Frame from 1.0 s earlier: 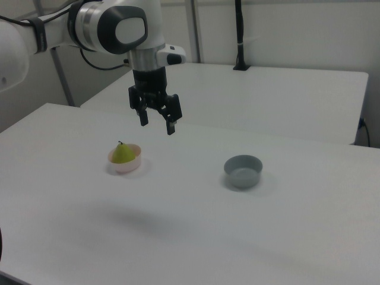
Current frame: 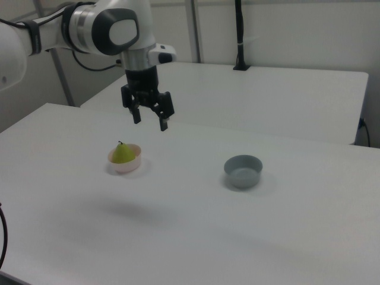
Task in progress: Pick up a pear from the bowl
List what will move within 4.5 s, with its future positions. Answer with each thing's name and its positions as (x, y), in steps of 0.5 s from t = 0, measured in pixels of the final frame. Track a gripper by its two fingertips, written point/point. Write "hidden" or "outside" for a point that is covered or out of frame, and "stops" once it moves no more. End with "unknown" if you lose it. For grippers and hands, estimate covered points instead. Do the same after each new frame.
green pear: (123, 155) (123, 155) (123, 155) (124, 155) (124, 155) (131, 149) (140, 138) (153, 134) (183, 163) (185, 177)
gripper: (163, 130)/(139, 123) (138, 117)/(114, 114) (127, 128)/(106, 125) (132, 148)/(113, 145) (133, 157)/(115, 155) (132, 154)/(117, 153) (130, 127)/(114, 126) (166, 133)/(148, 130) (192, 164)/(174, 162) (194, 182)/(176, 179)

